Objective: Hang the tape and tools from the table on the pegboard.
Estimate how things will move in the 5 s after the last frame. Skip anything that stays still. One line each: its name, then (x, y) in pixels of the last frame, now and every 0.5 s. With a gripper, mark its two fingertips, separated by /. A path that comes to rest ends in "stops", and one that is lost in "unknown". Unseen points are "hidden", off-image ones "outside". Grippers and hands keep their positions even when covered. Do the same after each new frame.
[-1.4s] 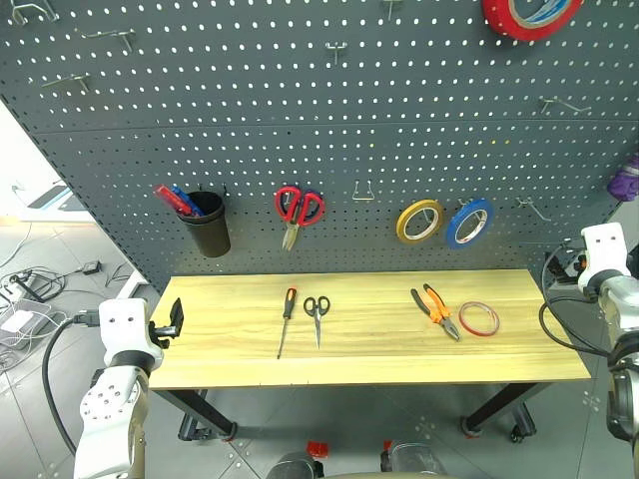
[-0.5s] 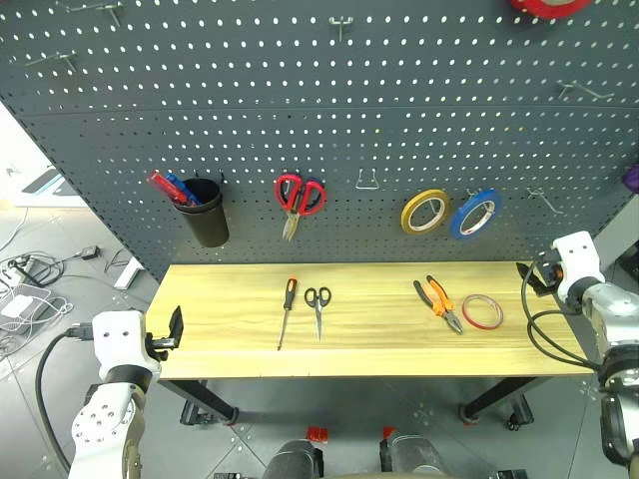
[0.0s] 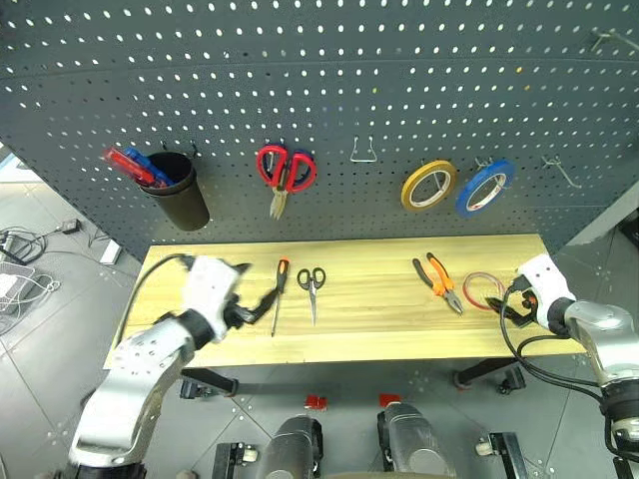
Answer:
red tape roll: (484, 291) (482, 283) (479, 275) (505, 250) (540, 175) (523, 139) (511, 146) (518, 144) (514, 144) (503, 146) (504, 146)
orange and black pliers: (438, 281) (432, 273) (425, 264) (419, 258) (415, 255) (409, 253) (406, 252) (406, 251) (403, 250) (398, 249) (370, 244)
black-handled scissors: (312, 291) (303, 286) (295, 281) (290, 280) (287, 280) (281, 282) (279, 282) stops
black and orange screwdriver: (279, 294) (269, 291) (259, 288) (253, 288) (248, 289) (244, 291) stops
left gripper: (252, 264)/(279, 287) (298, 271)/(319, 301) (344, 277)/(360, 314) (371, 251)/(390, 291) (392, 215)/(415, 256) (389, 210)/(413, 251) (321, 237)/(342, 272) (281, 255)/(301, 287) (283, 257)/(303, 289) (284, 260)/(305, 291) (253, 255)/(283, 279)
right gripper: (486, 298)/(511, 283) (475, 291)/(498, 280) (465, 283)/(485, 276) (493, 263)/(505, 259) (527, 193)/(534, 191) (502, 164)/(529, 156) (428, 219)/(462, 208) (395, 256)/(421, 247) (399, 259)/(416, 253) (397, 259)/(410, 253) (370, 259)/(382, 254)

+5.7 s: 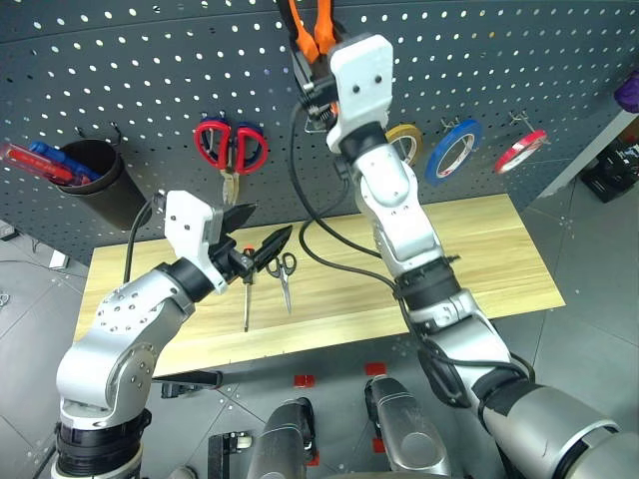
red tape roll: (521, 151) (523, 152) (529, 156) (549, 159) (553, 160) (554, 159) (543, 159) (540, 159) (540, 159) (541, 159) (546, 160)
orange and black pliers: (316, 42) (304, 57) (323, 92) (346, 101) stops
black-handled scissors: (285, 277) (286, 276) (290, 275) (295, 274) (298, 273) (297, 273) (295, 276) (291, 281) stops
black and orange screwdriver: (248, 285) (250, 284) (254, 282) (260, 280) stops
left gripper: (257, 205)/(293, 225) (263, 193)/(302, 212) (249, 203)/(288, 219) (238, 257)/(278, 265) (250, 278)/(289, 282) (271, 277)/(304, 278) (282, 279)/(293, 280) (262, 282)/(272, 283) (249, 281)/(269, 282) (269, 279)/(306, 280) (271, 280)/(306, 281)
right gripper: (305, 60)/(319, 55) (302, 94)/(316, 89) (318, 128)/(332, 124) (304, 224)/(333, 198) (299, 277)/(321, 237) (302, 297)/(322, 257) (309, 293)/(331, 256) (314, 283)/(335, 246) (320, 280)/(340, 241) (325, 302)/(344, 262) (320, 299)/(339, 261)

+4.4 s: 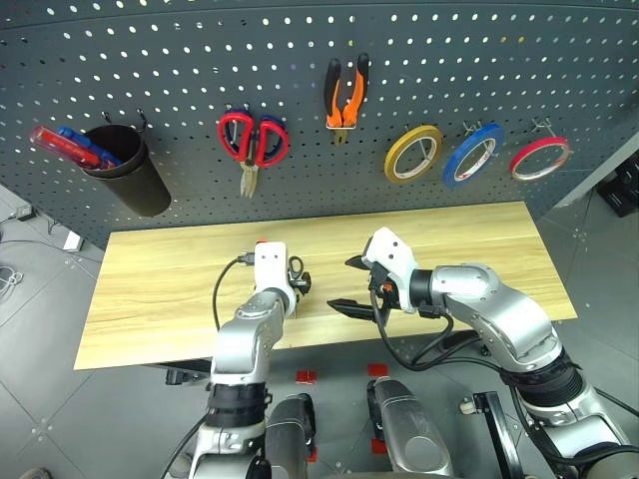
red tape roll: (540, 159) (545, 160) (549, 161) (555, 161) (545, 157) (544, 156) (546, 156) (545, 156) (543, 156) (540, 156) (542, 149)
orange and black pliers: (343, 99) (345, 99) (347, 100) (348, 103) (336, 103) (337, 100) (337, 100) (338, 100) (339, 99) (340, 96) (335, 88)
black-handled scissors: (290, 281) (291, 281) (293, 281) (293, 282) (282, 286) (255, 241) (234, 200) (233, 175) (239, 167) (245, 157) (235, 153)
left gripper: (269, 278)/(307, 279) (271, 280)/(306, 281) (273, 281)/(306, 282) (286, 284)/(295, 285) (277, 286)/(285, 287) (250, 239)/(258, 240) (230, 194)/(238, 195) (224, 200)/(240, 201) (223, 241)/(253, 242) (218, 269)/(258, 271) (227, 265)/(259, 266)
right gripper: (326, 302)/(344, 262) (321, 300)/(340, 261) (316, 297)/(335, 259) (318, 293)/(338, 260) (323, 285)/(343, 253) (321, 258)/(345, 218) (317, 229)/(345, 182) (312, 228)/(340, 181) (307, 241)/(335, 196) (304, 263)/(327, 223) (300, 272)/(323, 234)

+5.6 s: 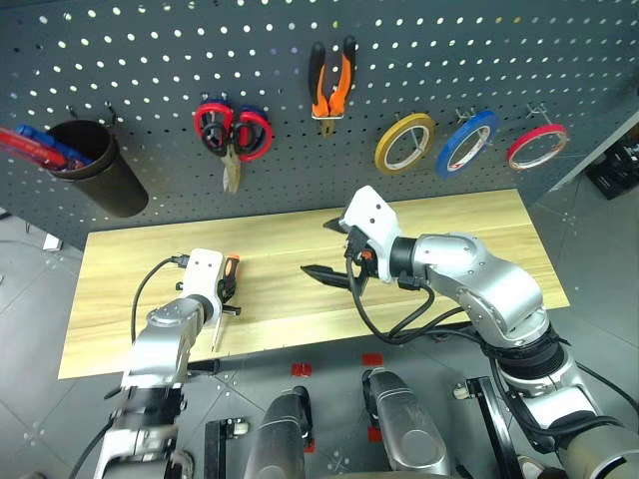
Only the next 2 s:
red tape roll: (537, 147) (551, 151) (557, 150) (554, 149) (552, 154)
orange and black pliers: (329, 87) (341, 87) (342, 86) (338, 86) (345, 89)
black and orange screwdriver: (224, 299) (141, 170) (58, 58) (38, 98) (62, 138)
left gripper: (222, 279)/(233, 281) (132, 145)/(147, 146) (41, 30)/(58, 30) (16, 70)/(34, 69) (0, 92)/(54, 71)
right gripper: (301, 266)/(323, 225) (282, 239)/(305, 187) (266, 219)/(290, 159) stops

